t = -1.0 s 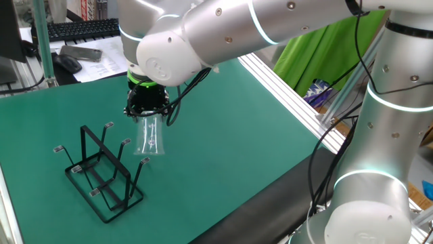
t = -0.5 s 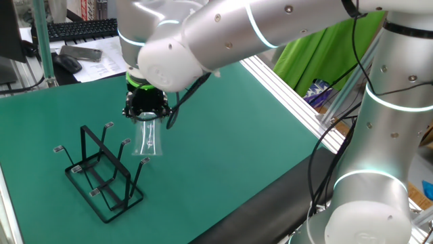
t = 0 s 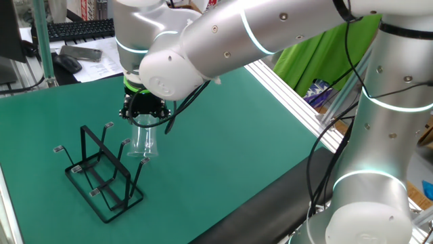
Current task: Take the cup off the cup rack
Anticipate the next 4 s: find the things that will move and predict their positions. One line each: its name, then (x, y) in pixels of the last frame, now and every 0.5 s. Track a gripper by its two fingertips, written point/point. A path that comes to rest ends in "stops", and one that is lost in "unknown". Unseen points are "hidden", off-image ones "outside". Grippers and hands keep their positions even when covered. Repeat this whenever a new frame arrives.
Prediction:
clear glass mug: (143, 136) (143, 136) (143, 136) (131, 134) (137, 134) stops
gripper: (132, 123)/(158, 123) (132, 123)/(158, 123) (132, 123)/(158, 123) (129, 124)/(154, 125) (129, 124)/(155, 126) (130, 124)/(154, 126) (135, 122)/(150, 123) (146, 120)/(149, 120) (148, 116)/(148, 116)

